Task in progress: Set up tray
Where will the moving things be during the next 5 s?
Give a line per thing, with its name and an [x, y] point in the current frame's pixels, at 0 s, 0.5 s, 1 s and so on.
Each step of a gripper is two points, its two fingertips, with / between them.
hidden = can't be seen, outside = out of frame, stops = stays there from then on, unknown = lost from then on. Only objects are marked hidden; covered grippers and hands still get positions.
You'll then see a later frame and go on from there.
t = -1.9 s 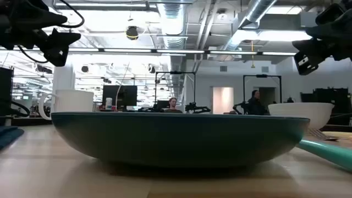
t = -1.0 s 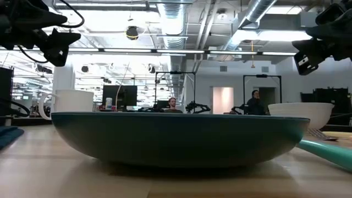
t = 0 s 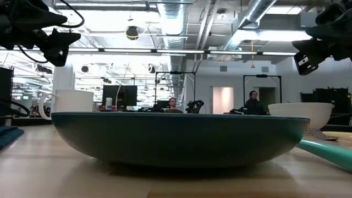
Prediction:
robot's left gripper: [79, 35]/[66, 21] [79, 35]/[66, 21] [83, 38]/[73, 26] [83, 38]/[74, 26] [79, 10]/outside [87, 25]/[81, 15] [89, 47]/[88, 41] [74, 74]/[71, 75] [72, 81]/[68, 84] [69, 89]/[65, 93] [68, 93]/[63, 98]
robot's right gripper: [306, 35]/[294, 45] [306, 35]/[294, 44] outside outside [271, 25]/[269, 32] [258, 50]/[260, 54] [252, 61]/[255, 63] [250, 66]/[253, 67] stops

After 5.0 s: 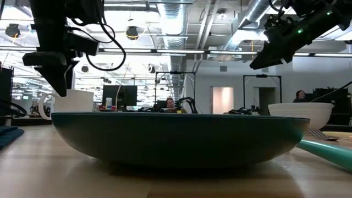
white mug: [70, 111] [70, 111] [70, 111] [68, 106] [81, 98] [116, 74] [130, 77] [128, 98] [128, 107] stops
robot's left gripper: [68, 93]/[63, 98] [68, 95]/[64, 98] [65, 97]/[64, 98] [65, 97]/[65, 97] [74, 91]/[74, 91] [109, 63]/[108, 63] [124, 70]/[124, 70] [119, 92]/[119, 92] [117, 102]/[117, 102] [121, 98]/[120, 98] [122, 99]/[121, 99]
robot's right gripper: [250, 67]/[252, 68] [250, 67]/[252, 68] [250, 67]/[252, 68] [250, 67]/[252, 68] [250, 67]/[252, 68] [250, 67]/[252, 68] [255, 74]/[257, 74] stops

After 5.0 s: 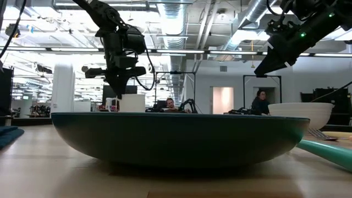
robot's left gripper: [122, 99]/[121, 99] [122, 99]/[122, 99] [122, 99]/[122, 99] [122, 99]/[122, 99] [122, 99]/[122, 99] [125, 99]/[122, 99] [125, 98]/[119, 99] [126, 86]/[120, 86] [115, 60]/[112, 55] [122, 69]/[113, 69] [117, 53]/[102, 54]
robot's right gripper: [255, 73]/[257, 74] [255, 73]/[257, 74] [255, 73]/[257, 74] [255, 73]/[257, 74] [255, 73]/[257, 74] [255, 73]/[257, 74] [255, 73]/[257, 74] [255, 73]/[257, 74] [255, 73]/[257, 74] [254, 73]/[257, 74] [254, 79]/[256, 82]

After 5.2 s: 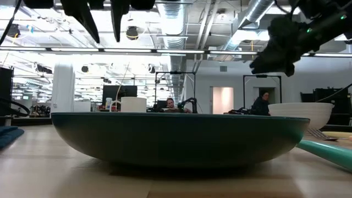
dark teal plate: [180, 139] [180, 139] [180, 139] [180, 139] [181, 139] [183, 139] [189, 136] [187, 135] [179, 118] [174, 98] [158, 103]
robot's left gripper: [117, 42]/[101, 44] [106, 93]/[87, 95] [107, 108]/[89, 111] [110, 108]/[91, 112] [111, 120]/[92, 124] [103, 122]/[89, 124] [97, 123]/[97, 123] [94, 123]/[94, 123] [94, 99]/[94, 100] [107, 82]/[107, 82] [111, 89]/[111, 89]
robot's right gripper: [250, 66]/[251, 71] [262, 39]/[259, 48] [268, 34]/[264, 44] [267, 38]/[263, 47] [262, 58]/[259, 66] [259, 60]/[256, 68] [258, 57]/[255, 65] [257, 56]/[254, 64] stops

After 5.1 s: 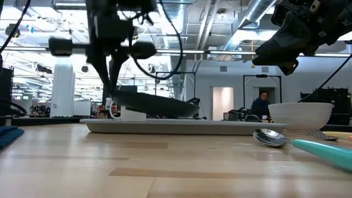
dark teal plate: [155, 105] [152, 111] [149, 118] [147, 120] stops
robot's left gripper: [111, 95]/[111, 95] [108, 113]/[108, 113] [114, 112]/[111, 112] [123, 104]/[113, 106] [125, 26]/[113, 14] outside outside [94, 40]/[78, 29] [26, 32]/outside [47, 5]/outside [91, 10]/outside
robot's right gripper: [256, 53]/[254, 62] [256, 53]/[254, 62] [256, 54]/[253, 62] [256, 54]/[254, 62] [252, 42]/[249, 51] [244, 48]/[241, 57] [252, 18]/[245, 30] [268, 9]/[259, 23] [272, 6]/[262, 20] [255, 17]/[252, 26] [286, 67]/[288, 68]

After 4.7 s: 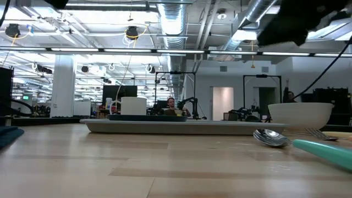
dark teal plate: [147, 120] [147, 120] [147, 120] [147, 120] [147, 120] [147, 120] [147, 120] [154, 121] [161, 121] [164, 121] [164, 121]
white bowl: [301, 117] [301, 117] [301, 117] [301, 117] [301, 117] [310, 107] [238, 75] [211, 84] [184, 93] [167, 100] [164, 105]
robot's left gripper: outside [102, 12]/[88, 4] [97, 14]/[86, 7] [101, 12]/[92, 5] [100, 18]/[91, 12] [100, 20]/[91, 15] [85, 32]/[76, 28] [74, 18]/[65, 11] [72, 15]/[64, 8] [72, 15]/[64, 8] [69, 15]/[60, 7]
robot's right gripper: [258, 41]/[259, 47] [292, 73]/[292, 75] [287, 88]/[287, 88] [299, 102]/[297, 100] [302, 115]/[300, 111] [311, 104]/[311, 104] [229, 68]/[229, 68] [178, 94]/[178, 94] [166, 92]/[166, 92] [167, 92]/[168, 93] [182, 84]/[182, 85]

